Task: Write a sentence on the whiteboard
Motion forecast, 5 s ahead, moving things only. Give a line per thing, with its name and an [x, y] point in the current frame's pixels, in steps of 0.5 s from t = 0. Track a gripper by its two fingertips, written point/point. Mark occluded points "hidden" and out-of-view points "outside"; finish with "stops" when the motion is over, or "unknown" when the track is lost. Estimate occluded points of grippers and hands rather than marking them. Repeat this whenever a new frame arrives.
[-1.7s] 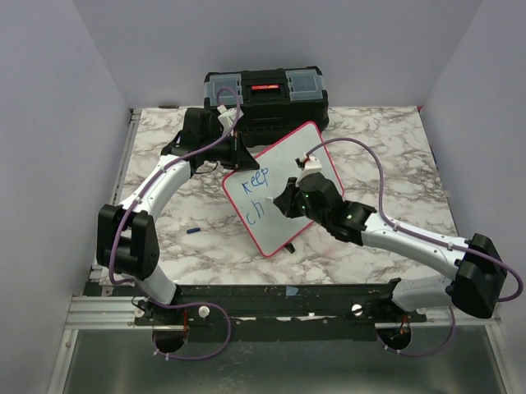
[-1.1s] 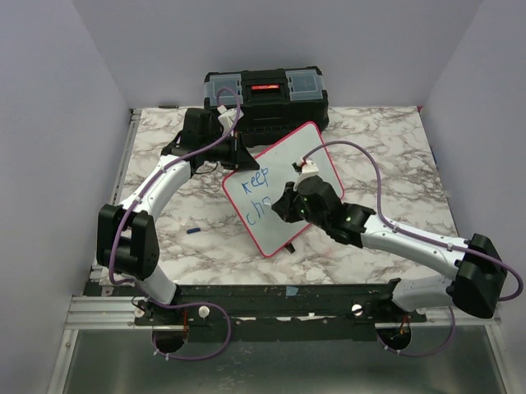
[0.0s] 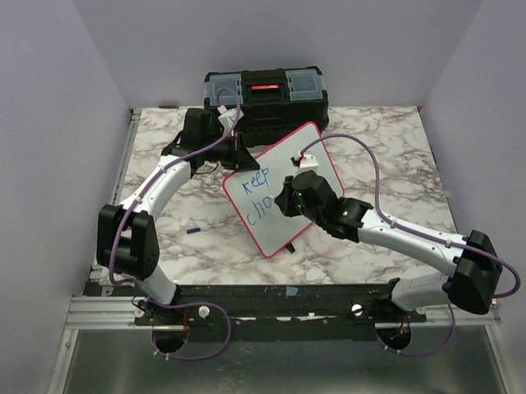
white marker pen: [286, 203] [288, 207] [290, 206] [290, 202] [291, 198] [290, 200] [290, 203] [291, 206] [295, 208] [293, 210] [292, 204]
robot's right gripper: [277, 199]/[279, 199] [281, 205]/[283, 205] [286, 202]/[287, 202] [288, 195]/[290, 195] [284, 194]/[285, 194] [281, 195]/[282, 195] [280, 198]/[282, 198] [285, 201]/[286, 201] [288, 205]/[290, 205] [286, 207]/[287, 207] [284, 199]/[286, 199]

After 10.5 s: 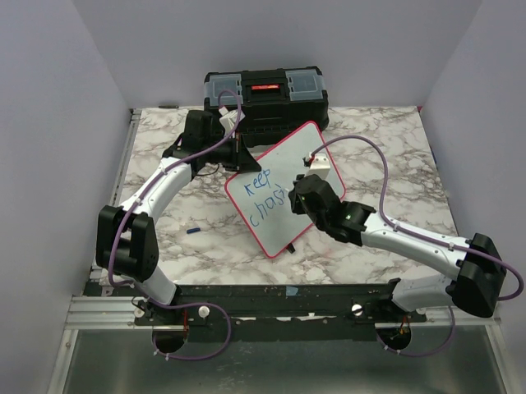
white marker pen: [298, 198] [298, 198] [298, 199] [297, 197] [293, 191] [297, 195] [299, 198] [308, 191] [302, 187] stops
robot's right gripper: [291, 193]/[293, 193] [290, 193]/[292, 193] [291, 195]/[292, 195] [289, 193]/[290, 193] [287, 185]/[288, 185] [290, 189]/[291, 189] [292, 192]/[294, 192] [301, 186]/[302, 186] [297, 181]/[298, 181] [292, 180]/[294, 180] [293, 186]/[295, 186]

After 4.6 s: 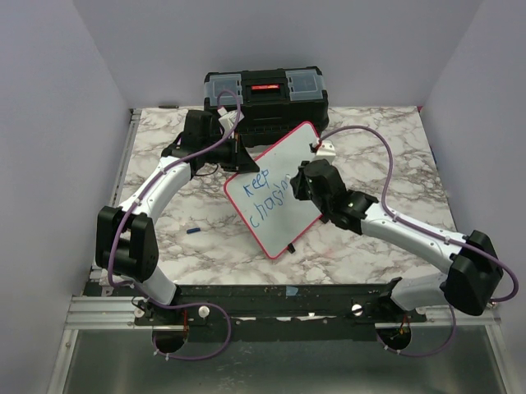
white marker pen: [300, 185] [301, 190] [302, 188] [302, 188] [303, 188] [306, 194] [305, 198] [308, 195] [315, 197] [317, 203] [303, 219]
robot's right gripper: [292, 181]/[294, 181] [293, 186]/[295, 186] [295, 184]/[297, 184] [295, 180]/[296, 180] [294, 179]/[295, 179] [299, 192]/[300, 192] [297, 195]/[299, 195] [301, 190]/[303, 190] [308, 191]/[310, 191] [313, 195]/[314, 195] [292, 221]/[293, 220]

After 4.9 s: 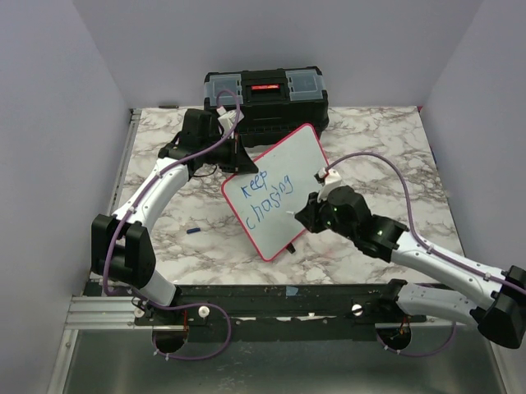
white marker pen: [305, 218] [297, 223] [288, 229] [288, 231] [288, 234] [287, 228] [285, 221] [286, 218] [291, 221] [297, 223] [291, 220]
robot's right gripper: [297, 215]/[298, 214] [283, 226]/[285, 226] [280, 227]/[282, 226] [279, 229]/[280, 228] [280, 231]/[282, 230] [280, 225]/[282, 224] [276, 213]/[278, 213] [280, 219]/[282, 219] [284, 224]/[286, 224] [290, 218]/[292, 218] [283, 216]/[285, 215]

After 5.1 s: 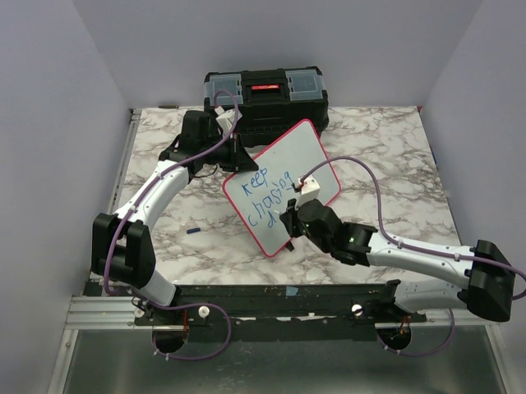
white marker pen: [290, 219] [291, 222] [293, 226] [292, 225] [293, 222] [296, 218] [302, 219] [301, 218] stops
robot's right gripper: [282, 215]/[284, 214] [283, 218]/[284, 217] [285, 222]/[287, 221] [285, 221]/[287, 221] [284, 216]/[285, 215] [288, 212]/[289, 212] [295, 212]/[297, 212] [293, 213]/[295, 213] [292, 212]/[294, 212] [293, 208]/[294, 208] [288, 209]/[290, 209]

